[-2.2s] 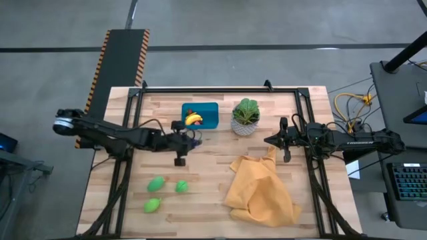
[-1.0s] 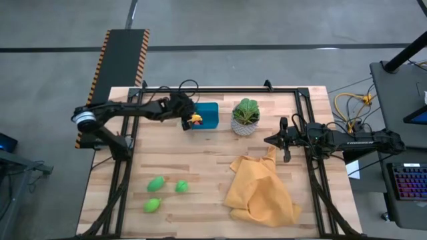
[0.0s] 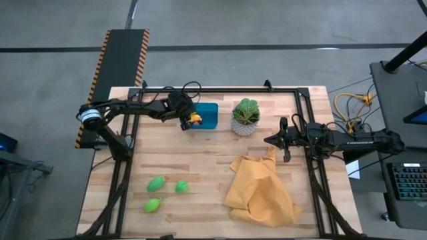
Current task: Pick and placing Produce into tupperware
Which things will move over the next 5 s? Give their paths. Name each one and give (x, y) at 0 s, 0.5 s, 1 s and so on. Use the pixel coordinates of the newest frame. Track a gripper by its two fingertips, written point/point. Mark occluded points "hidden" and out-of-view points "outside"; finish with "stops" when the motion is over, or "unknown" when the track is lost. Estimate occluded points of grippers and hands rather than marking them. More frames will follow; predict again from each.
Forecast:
robot's left gripper: (188, 106)/(190, 112) (188, 107)/(190, 113) (191, 105)/(193, 111) (191, 107)/(193, 113) (189, 108)/(191, 114) (188, 105)/(191, 116) (189, 102)/(193, 113) (195, 120)/(192, 133) (177, 134)/(171, 148) (167, 142)/(159, 155) (158, 151)/(147, 163)

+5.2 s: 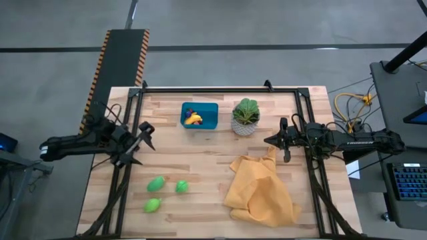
robot's left gripper: (157, 150)/(146, 163) (162, 145)/(153, 159) (161, 145)/(158, 151) (164, 140)/(159, 152) (162, 138)/(158, 149) (161, 127)/(160, 138) (173, 116)/(175, 126) (172, 122)/(175, 132) (169, 138)/(172, 148) (173, 147)/(176, 157) (172, 143)/(178, 161)

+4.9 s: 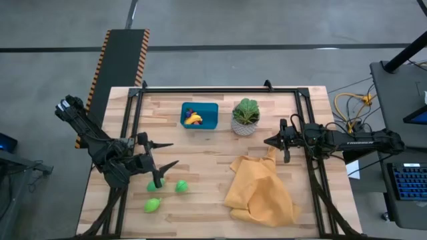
robot's left gripper: (172, 144)/(177, 159) (175, 152)/(179, 172) (179, 173)/(183, 190) (180, 179)/(185, 194) (178, 177)/(184, 192) (179, 175)/(185, 189) (179, 175)/(185, 188) (177, 176)/(184, 190) (177, 176)/(183, 190) stops

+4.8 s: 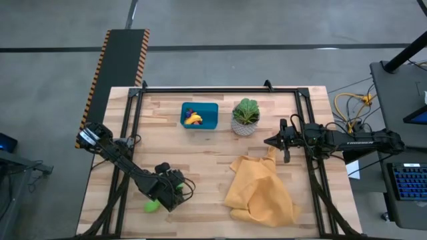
round green toy vegetable: (178, 185) (177, 185) (179, 183) (192, 177) (205, 166) (212, 151) (213, 129) (211, 108) stops
robot's left gripper: (178, 179)/(181, 187) (179, 180)/(181, 188) (184, 174)/(186, 183) (198, 172)/(199, 181) (212, 163)/(213, 172) (217, 146)/(218, 155) (217, 125)/(219, 134) (212, 101)/(216, 107) stops

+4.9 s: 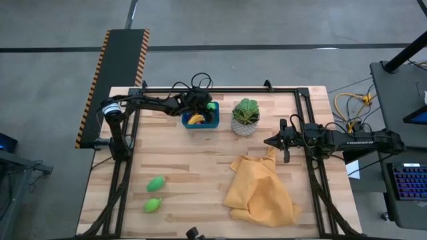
round green toy vegetable: (209, 107) (209, 107) (210, 110) (213, 117) stops
robot's left gripper: (211, 102)/(215, 108) (211, 103)/(215, 109) (211, 102)/(216, 109) (214, 102)/(218, 109) (205, 120)/(205, 131) (178, 140)/(177, 152) (184, 153)/(182, 166) (200, 165)/(196, 182) (214, 170)/(208, 191) (197, 153)/(201, 173) (175, 155)/(180, 173)

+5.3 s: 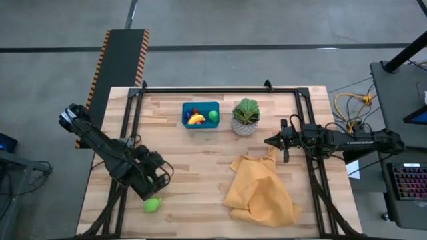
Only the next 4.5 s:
green toy corn with yellow tip: hidden (157, 183) (157, 183) hidden hidden hidden hidden (177, 185) (193, 176) (196, 158)
robot's left gripper: (159, 159)/(167, 174) (149, 172)/(159, 185) (153, 176)/(161, 190) (152, 176)/(158, 191) (152, 178)/(158, 192) (154, 180)/(155, 189) (158, 177)/(158, 186) (180, 180)/(178, 189) (195, 170)/(193, 179) (200, 153)/(198, 162)

